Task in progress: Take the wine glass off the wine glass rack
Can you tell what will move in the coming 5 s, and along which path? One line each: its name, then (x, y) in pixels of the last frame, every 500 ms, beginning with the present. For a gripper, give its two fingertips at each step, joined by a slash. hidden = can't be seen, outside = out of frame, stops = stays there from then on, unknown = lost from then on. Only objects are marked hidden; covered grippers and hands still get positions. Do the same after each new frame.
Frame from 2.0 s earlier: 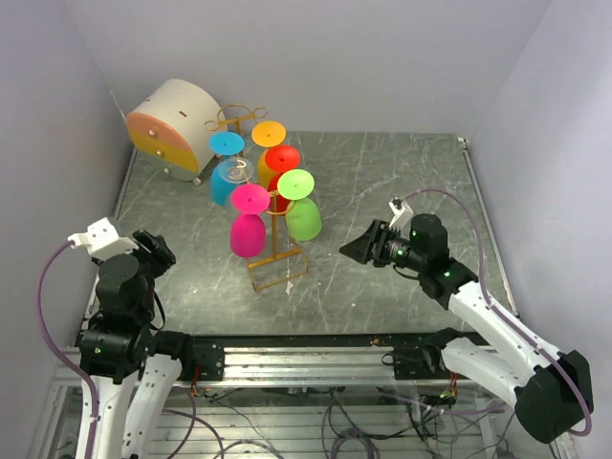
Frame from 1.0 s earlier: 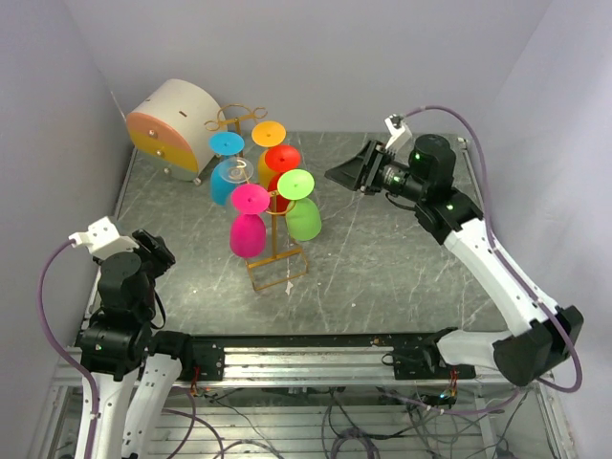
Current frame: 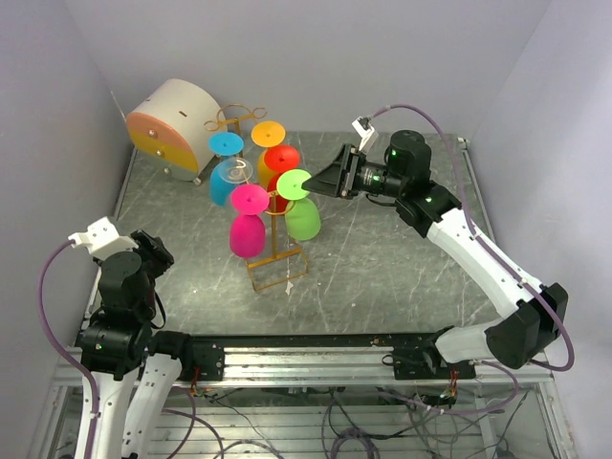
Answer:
green wine glass: (300, 208) (297, 193) (305, 191) (308, 190) (311, 188) (315, 187) (332, 180) (375, 155) (344, 167) (309, 167) (296, 166)
red wine glass: (282, 182) (272, 170) (277, 178) (281, 178) (284, 175) stops
robot's left gripper: (138, 249)/(157, 238) (138, 249)/(157, 239) (138, 250)/(157, 239) (138, 250)/(156, 239) (138, 250)/(156, 239) (137, 250)/(156, 239) (137, 250)/(156, 239) (146, 239)/(172, 225) (195, 218)/(210, 211) (221, 219)/(224, 206) (226, 219)/(223, 203)
robot's right gripper: (303, 185)/(308, 186) (305, 180)/(306, 180) (308, 177)/(309, 177) (316, 174)/(316, 175) (320, 169)/(320, 170) (325, 168)/(326, 169) (338, 166)/(339, 167) (369, 169)/(371, 168) (338, 195)/(339, 193) (290, 214)/(291, 212) (275, 227)/(276, 225)

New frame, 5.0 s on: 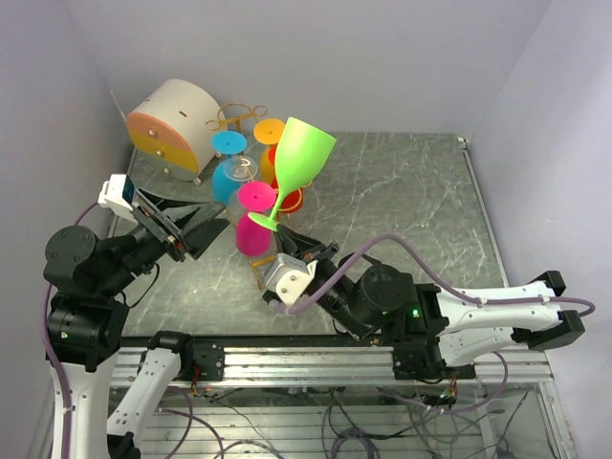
green wine glass: (295, 166) (278, 173) (265, 182) (257, 201) (254, 221) (261, 239) (263, 251) (262, 253) (262, 248) (290, 202) (340, 126)
robot's left gripper: (227, 220)/(223, 203) (231, 223)/(226, 205) (231, 236)/(227, 220) (234, 242)/(234, 242) (233, 254)/(233, 254) (230, 257)/(230, 257) (224, 267)/(224, 267) (218, 261)/(218, 261) (216, 254)/(216, 254) (215, 251)/(217, 250) (196, 246)/(206, 241)
robot's right gripper: (275, 226)/(276, 225) (260, 235)/(260, 234) (255, 239)/(256, 238) (246, 260)/(246, 259) (273, 261)/(284, 244) (318, 259)/(335, 241) (349, 187)/(354, 185) (326, 222)/(330, 207) (287, 246)/(291, 231) (286, 220)/(287, 219) (367, 125)/(369, 124)

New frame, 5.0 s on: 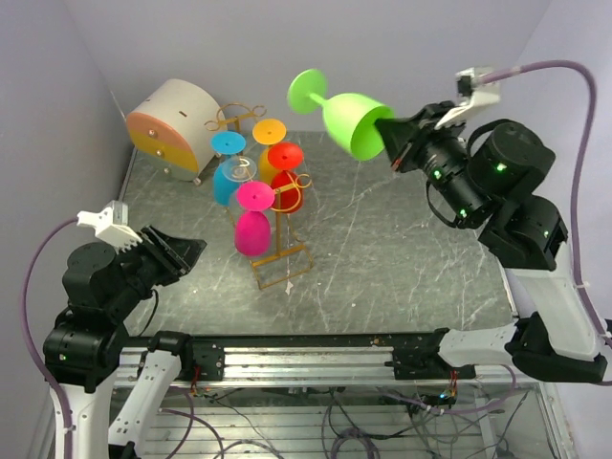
green wine glass: (345, 119) (388, 108) (374, 161) (362, 187) (380, 184) stops
red wine glass: (287, 179) (287, 179) (287, 179) (287, 179) (287, 179) (287, 179) (287, 179) (286, 174) (289, 168) (300, 164) (321, 146)
robot's left gripper: (193, 246)/(203, 241) (170, 245)/(180, 239) (166, 251)/(176, 246) stops
robot's right gripper: (377, 119)/(379, 119) (434, 103)/(436, 104) (393, 162)/(395, 163) (378, 184)/(380, 184) (391, 179)/(402, 181) (369, 137)/(382, 141) (310, 147)/(318, 149) (295, 154)/(301, 155) (295, 151)/(296, 151) (304, 147)/(305, 148) (313, 139)/(314, 139)

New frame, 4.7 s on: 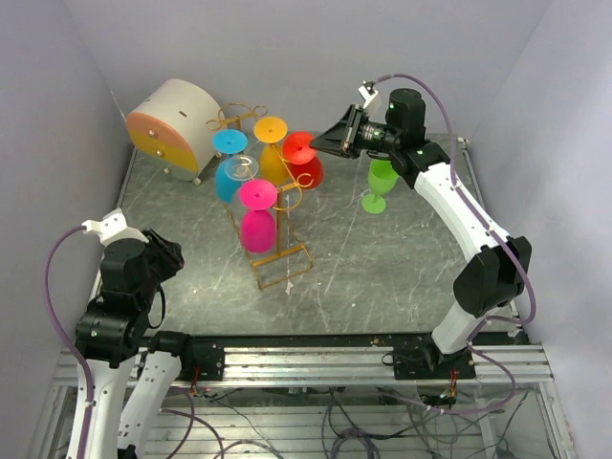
red wine glass: (304, 163) (334, 135) (341, 137) (308, 179) (279, 199) (276, 196) (269, 197) (259, 204) (255, 216) (264, 232) (265, 245)
robot's left gripper: (167, 250)/(177, 245) (166, 251)/(177, 245) (177, 247)/(192, 238) (212, 232)/(215, 219) (227, 237)/(221, 217) (227, 245)/(221, 225) (228, 251)/(223, 233) (229, 248)/(228, 243) (231, 249)/(231, 249) (231, 245)/(231, 245) (216, 251)/(216, 251)
robot's right gripper: (311, 144)/(311, 145) (320, 134)/(321, 135) (320, 164)/(322, 162) (310, 214)/(311, 212) (266, 254)/(267, 252) (265, 252)/(266, 250) (248, 260)/(248, 259) (243, 264)/(244, 263) (268, 263)/(283, 245) (330, 221)/(346, 209) (325, 198)/(341, 184)

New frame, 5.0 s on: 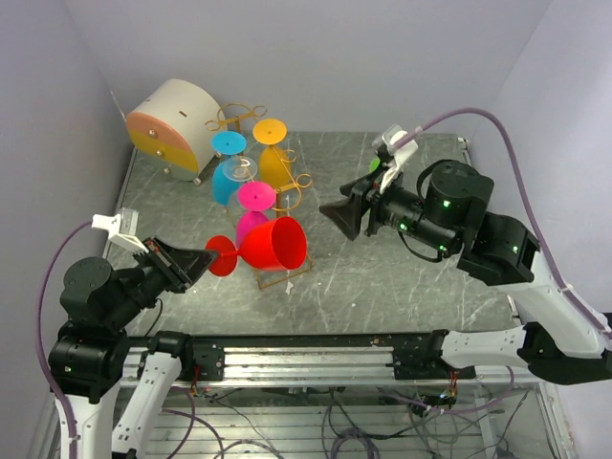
red wine glass: (264, 246) (264, 242) (280, 224) (364, 141) (408, 75) (439, 146) (420, 168) (416, 180) (412, 185) (420, 187) (422, 187)
robot's left gripper: (216, 251)/(216, 251) (215, 247)/(215, 247) (212, 245)/(216, 244) (205, 236)/(214, 233) (167, 241)/(179, 237) (162, 251)/(174, 246) stops
robot's right gripper: (321, 205)/(339, 187) (291, 238)/(303, 216) (299, 216)/(299, 214) (409, 132)/(410, 131) (431, 78)/(433, 78) (462, 152)/(463, 153) (437, 167)/(438, 168) (437, 185)/(438, 185) (429, 189)/(431, 190) (423, 182)/(433, 188) (375, 134)/(389, 140)

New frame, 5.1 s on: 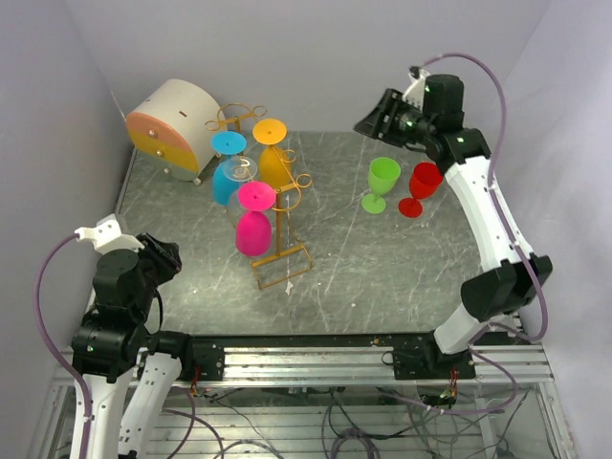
orange wine glass: (274, 156) (274, 156) (274, 156) (273, 153) (276, 146) (284, 137) (299, 125) (321, 136) (348, 157) (340, 168) (313, 166)
robot's left gripper: (163, 250)/(175, 244) (163, 250)/(175, 244) (164, 250)/(175, 244) (164, 250)/(175, 244) (164, 250)/(175, 244) (164, 250)/(175, 244) (164, 250)/(175, 244) (164, 250)/(176, 244) (199, 234)/(213, 222) (232, 235)/(231, 216) (233, 237)/(230, 216)
robot's right gripper: (356, 127)/(369, 132) (301, 126)/(308, 128) (285, 126)/(291, 127) (278, 130)/(284, 131) (277, 129)/(279, 129) (286, 121)/(286, 121) (299, 112)/(300, 113) (312, 124)/(313, 124) (349, 184)/(350, 183) (330, 208)/(331, 206) (299, 208)/(300, 206)

